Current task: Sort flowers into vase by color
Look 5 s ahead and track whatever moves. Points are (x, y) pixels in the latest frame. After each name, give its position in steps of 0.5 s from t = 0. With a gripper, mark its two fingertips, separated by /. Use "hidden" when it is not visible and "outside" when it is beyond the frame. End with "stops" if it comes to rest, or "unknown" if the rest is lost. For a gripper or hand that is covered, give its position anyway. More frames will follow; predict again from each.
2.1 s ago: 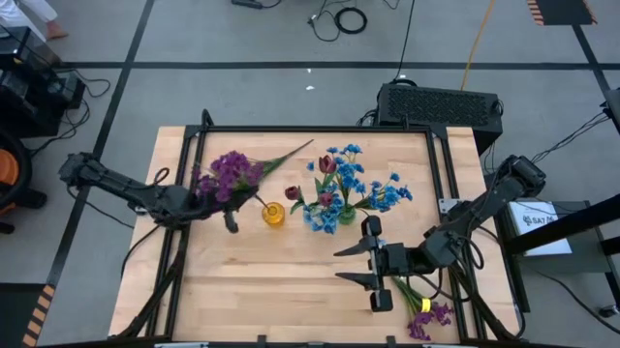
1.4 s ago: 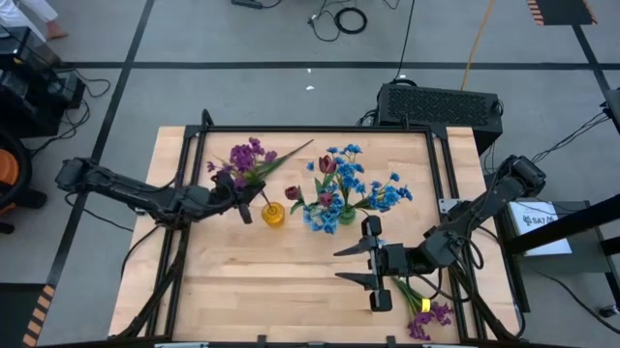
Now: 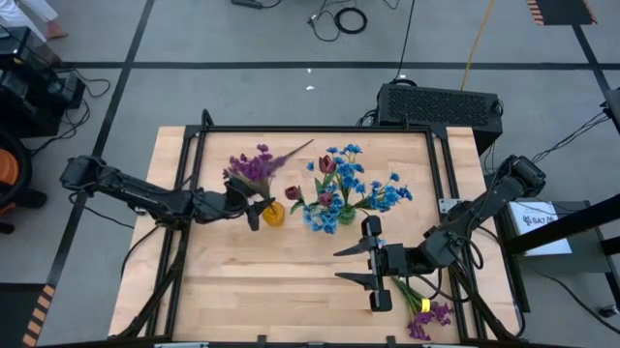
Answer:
robot's left gripper: (269, 187)/(275, 199) (259, 186)/(266, 201) (251, 194)/(253, 209) (240, 194)/(243, 211) (237, 180)/(246, 196) (242, 174)/(252, 189) (242, 168)/(250, 181) (243, 178)/(249, 190) (243, 196)/(247, 209) (238, 218)/(240, 231) (245, 247)/(243, 263)
robot's right gripper: (335, 272)/(334, 255) (335, 273)/(334, 255) (335, 273)/(334, 255) (335, 274)/(333, 257) (334, 275)/(333, 258) (334, 275)/(333, 258) (336, 275)/(335, 258) (336, 275)/(334, 258) (348, 285)/(345, 269) (395, 307)/(394, 293) (415, 302)/(422, 292)

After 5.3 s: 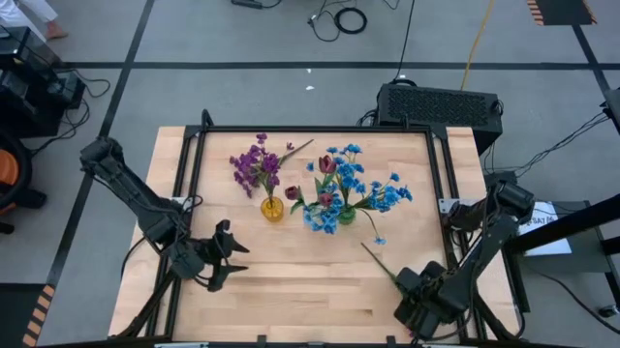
purple flower bunch: (415, 302) (413, 302) (412, 302) (406, 304) (397, 307) (388, 310) (387, 310) (387, 310) (365, 315) (345, 331) (357, 324)
robot's left gripper: (249, 253)/(247, 269) (255, 271)/(250, 288) (258, 279)/(252, 297) (279, 281)/(275, 300) (308, 297)/(304, 317) (324, 273)/(321, 300) (323, 275)/(321, 292) (321, 279)/(321, 282) (298, 287)/(298, 287) (268, 306)/(268, 307) (267, 296)/(267, 297)
robot's right gripper: (407, 301)/(418, 286) (408, 303)/(418, 289) (411, 300)/(416, 293) (412, 303)/(413, 302) (397, 314)/(397, 314) (389, 308)/(389, 307) (389, 307)/(389, 307) (388, 307)/(388, 307) (384, 311)/(385, 300) (379, 276)/(378, 262) (341, 280)/(340, 265)

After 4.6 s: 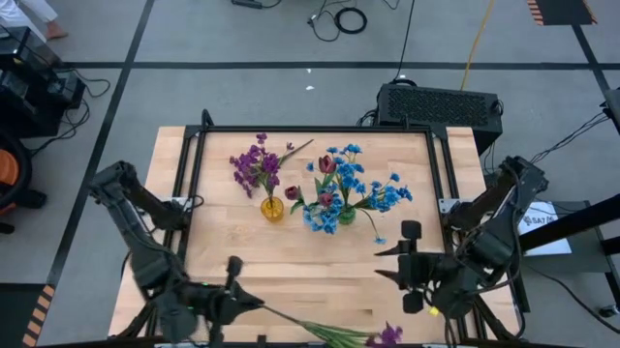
purple flower bunch: (341, 334) (361, 322) (374, 307) (384, 305) (387, 296) (357, 290) (322, 284) (277, 272) (265, 263) (259, 270) (235, 266)
robot's left gripper: (266, 303)/(265, 304) (271, 288)/(271, 289) (295, 276)/(295, 277) (315, 279)/(315, 280) (323, 277)/(322, 278) (321, 262)/(320, 278) (291, 253)/(290, 289) (290, 247)/(291, 283) (288, 249)/(289, 284) (285, 261)/(285, 270) (256, 261)/(256, 262)
robot's right gripper: (376, 270)/(376, 256) (335, 286)/(334, 270) (346, 301)/(344, 282) (342, 302)/(340, 279) (340, 293)/(339, 282) (337, 279)/(337, 279) (314, 273)/(314, 273) (287, 264)/(287, 264) (283, 256)/(283, 256) (283, 256)/(283, 255) (291, 269)/(291, 256)

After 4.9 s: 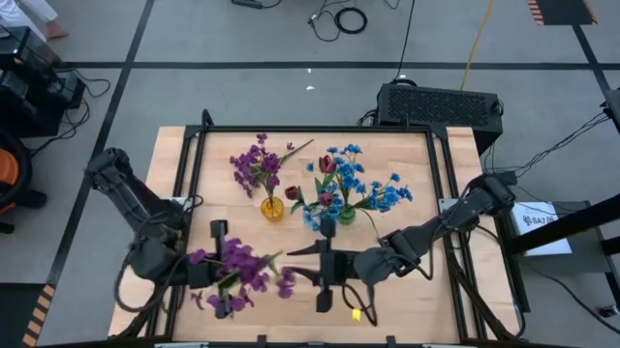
purple flower bunch: (240, 276) (215, 227) (232, 197) (252, 192) (259, 196) (263, 201) (265, 206) (265, 207) stops
robot's left gripper: (266, 265)/(266, 267) (239, 226)/(239, 227) (253, 198)/(253, 200) (263, 190)/(263, 191) (270, 191)/(271, 193) (274, 195)/(277, 200) (267, 194)/(274, 211) (245, 199)/(249, 218) (231, 179)/(239, 189) (236, 164)/(244, 173) (243, 167)/(249, 174)
robot's right gripper: (286, 265)/(287, 255) (309, 286)/(309, 267) (315, 286)/(315, 268) (315, 285)/(315, 266) (315, 285)/(315, 266) (315, 285)/(315, 266) (316, 287)/(316, 268) stops

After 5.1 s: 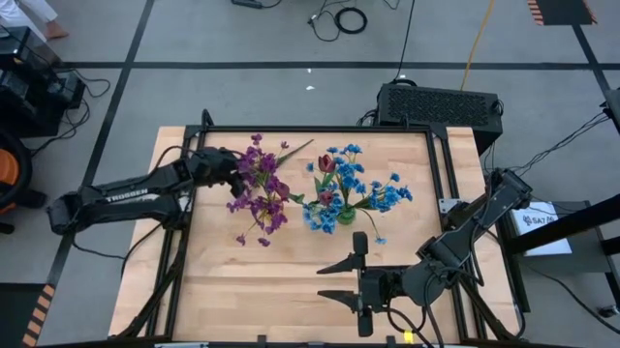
purple flower bunch: (262, 169) (262, 169) (262, 169) (263, 169) (253, 164) (231, 140) (224, 129) (249, 146) (259, 156) (266, 160) (270, 164)
robot's left gripper: (244, 166)/(250, 174) (251, 163)/(258, 174) (256, 168)/(263, 178) (256, 172)/(258, 175) (250, 169)/(251, 170) (229, 142)/(230, 143) (218, 135)/(219, 136) (242, 151)/(242, 153) (247, 162)/(247, 164) (255, 164)/(255, 166) (260, 163)/(260, 165)
robot's right gripper: (318, 291)/(318, 273) (318, 291)/(318, 273) (319, 291)/(318, 273) (319, 291)/(318, 273) (318, 288)/(317, 270) (315, 278)/(315, 260) (311, 240)/(314, 224) (311, 188)/(318, 176) (318, 163)/(325, 151) (315, 175)/(320, 162) (314, 175)/(315, 174)

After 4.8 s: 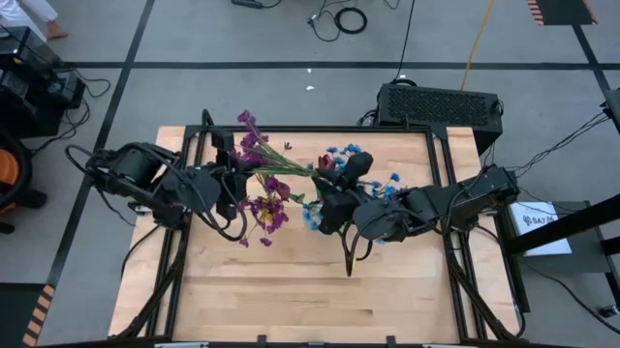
purple flower bunch: (270, 160) (271, 170) (272, 183) (275, 208) (278, 233) (281, 251) (281, 243) (281, 237) (280, 232) (274, 227) (261, 223)
robot's left gripper: (260, 164)/(260, 166) (262, 163)/(262, 168) (245, 163)/(248, 194) (221, 172)/(224, 206) (259, 237)/(263, 273) (292, 227)/(296, 264) (312, 231)/(317, 268) (314, 235)/(318, 273) (320, 230)/(327, 269) (324, 233)/(331, 267) (323, 247)/(325, 255)
robot's right gripper: (314, 175)/(317, 167) (314, 176)/(314, 175) (331, 196)/(331, 196) (371, 201)/(371, 201) (344, 238)/(344, 238) (326, 262)/(326, 262) (325, 248)/(325, 247) (339, 254)/(339, 254) (335, 245)/(335, 245) (329, 235)/(329, 235) (328, 237)/(329, 237)

